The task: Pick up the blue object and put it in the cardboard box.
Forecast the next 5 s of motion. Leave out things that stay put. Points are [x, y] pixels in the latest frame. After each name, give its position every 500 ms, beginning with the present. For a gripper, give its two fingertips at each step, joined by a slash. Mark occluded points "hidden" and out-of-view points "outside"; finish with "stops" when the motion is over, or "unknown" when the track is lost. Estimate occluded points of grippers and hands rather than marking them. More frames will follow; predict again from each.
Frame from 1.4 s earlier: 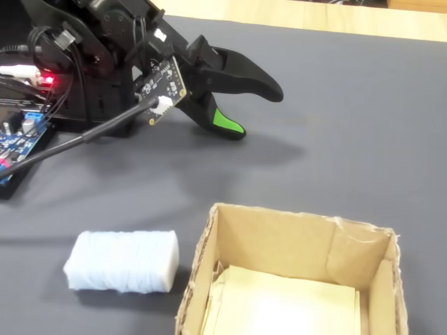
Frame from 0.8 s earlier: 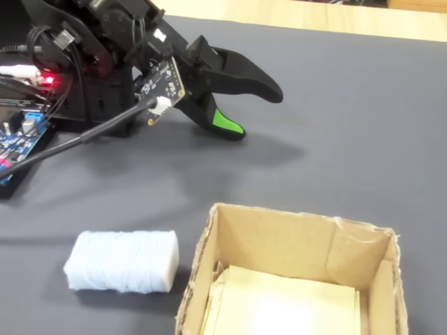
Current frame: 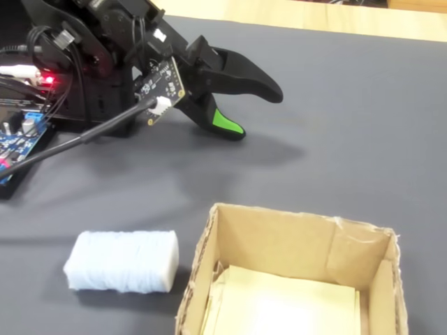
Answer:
black robot gripper: [242, 135]/[279, 98] [242, 135]/[279, 98] [242, 135]/[279, 98] [238, 137]/[279, 106] [234, 130]/[278, 112] [258, 106]/[292, 98] [212, 145]/[239, 164] [178, 186]/[193, 217] [144, 228]/[147, 270] [139, 245]/[143, 290] [142, 253]/[148, 288]

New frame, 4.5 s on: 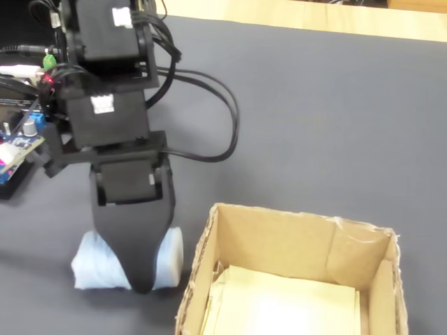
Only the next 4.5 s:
light blue yarn-wrapped block: [129, 259] [124, 267] [142, 218] [219, 260] [297, 303] [343, 329] stops
black robot gripper: [139, 245]/[143, 290] [142, 253]/[148, 288] [163, 207]/[175, 221] [218, 191]/[241, 186] [273, 174]/[308, 150] [296, 159]/[338, 123] [272, 146]/[312, 110] [249, 134]/[286, 96] [243, 133]/[280, 96] [242, 135]/[279, 99]

